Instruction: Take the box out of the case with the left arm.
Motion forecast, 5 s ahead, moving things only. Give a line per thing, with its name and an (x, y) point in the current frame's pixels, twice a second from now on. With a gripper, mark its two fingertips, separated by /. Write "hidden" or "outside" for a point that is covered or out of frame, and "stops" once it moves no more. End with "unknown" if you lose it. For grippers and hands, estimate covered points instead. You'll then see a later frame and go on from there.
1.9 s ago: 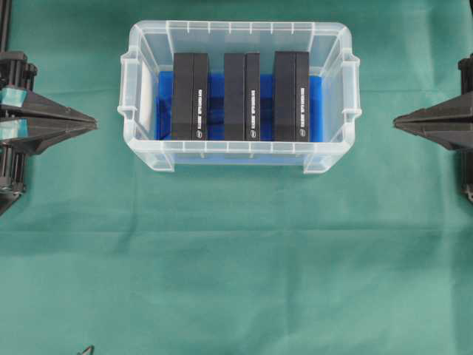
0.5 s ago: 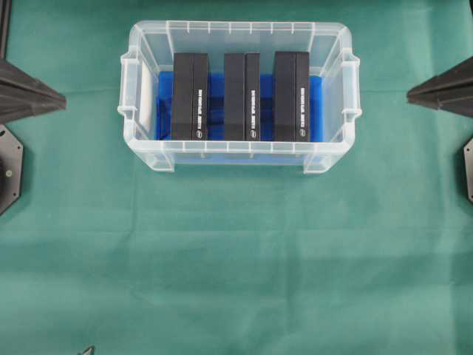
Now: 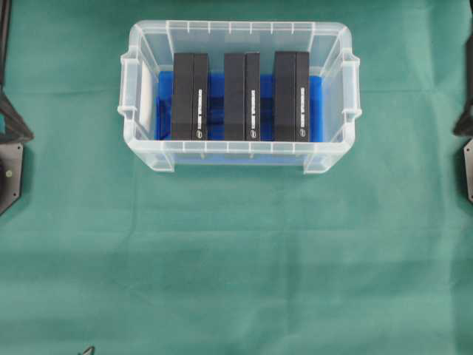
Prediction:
robot's left gripper: (25, 133)/(25, 134) (23, 136)/(23, 136) (25, 133)/(26, 133) (32, 122)/(33, 122) (21, 69)/(22, 69) (23, 67)/(24, 67) (3, 68)/(45, 71) outside/(52, 74) outside/(52, 74) (8, 75)/(64, 75) (97, 67)/(157, 73)
robot's right gripper: (471, 139)/(471, 137) outside outside outside outside outside stops

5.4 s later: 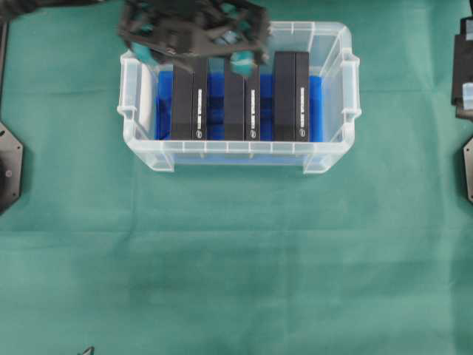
robot's left gripper: (188, 60)/(250, 66) (217, 66)/(278, 73) (216, 66)/(277, 73) (216, 66)/(277, 73) (215, 75)/(273, 83) (220, 88)/(274, 95) (218, 94)/(270, 101) (219, 101)/(269, 106) (220, 101)/(270, 106) (235, 102)/(267, 102) (230, 98)/(263, 100)

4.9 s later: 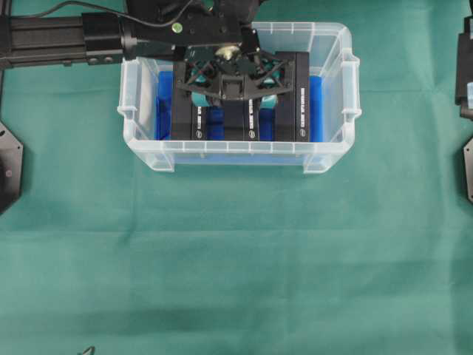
black camera box: (241, 101) (245, 88) (235, 78) (234, 78) (234, 78) (234, 78) (236, 94) (233, 156) (229, 197) (228, 209) (228, 219)
robot's left gripper: (229, 102)/(262, 103) (234, 75)/(271, 77) (216, 56)/(258, 58) (216, 56)/(258, 58) (215, 56)/(257, 58) (215, 56)/(257, 58) (216, 66)/(259, 68) (213, 135)/(257, 138) (204, 194)/(250, 196) (205, 196)/(250, 197) (207, 206)/(250, 207)

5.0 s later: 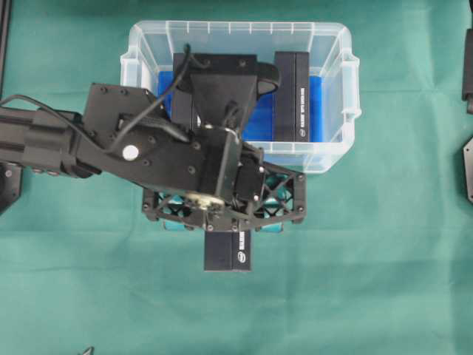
black camera box: (228, 219) (227, 222) (226, 225) (228, 229) (232, 235) (235, 238) stops
robot's left gripper: (207, 206)/(250, 207) (210, 216)/(249, 217) (212, 229)/(246, 230) (213, 231)/(246, 233) (216, 238)/(249, 239) (205, 239)/(258, 242) (207, 236)/(260, 239) (213, 211)/(270, 213) (190, 206)/(247, 210) (92, 197)/(148, 204) (56, 194)/(110, 202)

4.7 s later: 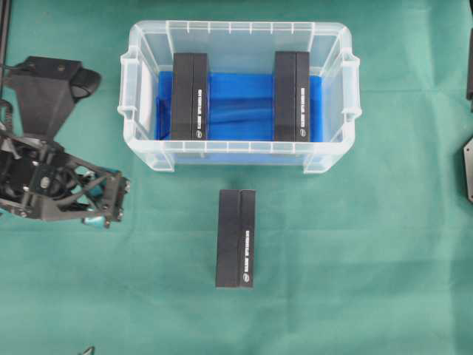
robot's left gripper: (59, 195)/(114, 203) (57, 190)/(112, 198) (62, 141)/(116, 147) (57, 79)/(110, 84) (55, 72)/(108, 77) (59, 70)/(112, 75) (128, 54)/(181, 58) (162, 54)/(217, 61) (162, 58)/(217, 63) (162, 58)/(217, 64) (160, 61)/(214, 66)

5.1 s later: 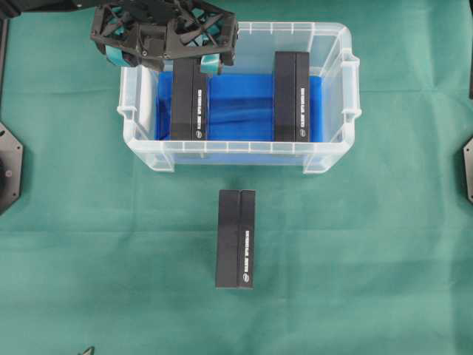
black camera box: (191, 102) (191, 102) (191, 102) (191, 102) (191, 102) (191, 103) (188, 98) (178, 84) (167, 73) stops
robot's left gripper: (160, 61)/(214, 66) (163, 76)/(215, 80) (163, 93)/(211, 94) (174, 103)/(220, 106) (177, 104)/(218, 105) (181, 107)/(211, 105) (173, 101)/(204, 99) (158, 63)/(195, 59) (143, 51)/(183, 47) stops

